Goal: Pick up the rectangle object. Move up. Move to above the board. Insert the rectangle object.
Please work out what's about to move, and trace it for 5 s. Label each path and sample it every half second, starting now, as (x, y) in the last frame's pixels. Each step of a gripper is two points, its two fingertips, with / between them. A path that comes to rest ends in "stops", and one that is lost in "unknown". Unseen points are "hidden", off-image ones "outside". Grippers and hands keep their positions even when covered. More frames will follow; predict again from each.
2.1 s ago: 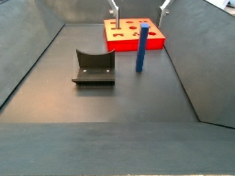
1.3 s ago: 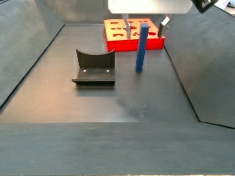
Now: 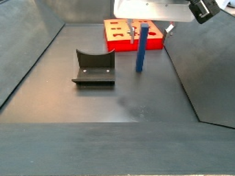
blue rectangular peg: (142, 47) (142, 47) (145, 47) (148, 47) (151, 44) (154, 37) (155, 27) (153, 17) (147, 8) hidden hidden
gripper: (134, 42)/(161, 44) (136, 42)/(163, 44) (144, 42)/(156, 44) (144, 41)/(156, 42) (146, 41)/(158, 43) (148, 35)/(161, 36) (149, 19)/(163, 20) outside outside outside outside

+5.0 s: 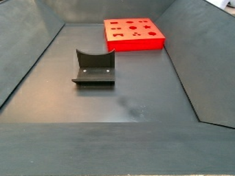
blue rectangular peg: hidden hidden (132, 0) (132, 1) (131, 3) (130, 4) (127, 4) (126, 4) (125, 4) (121, 3) (113, 2)

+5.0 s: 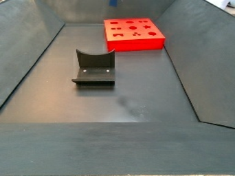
blue rectangular peg: (113, 2) (113, 5) (111, 7) (112, 8) (114, 8) stops

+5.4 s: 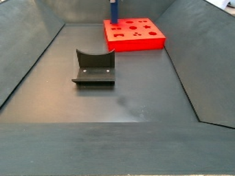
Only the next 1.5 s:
gripper: outside/(113, 2) (111, 8)/(113, 11) stops

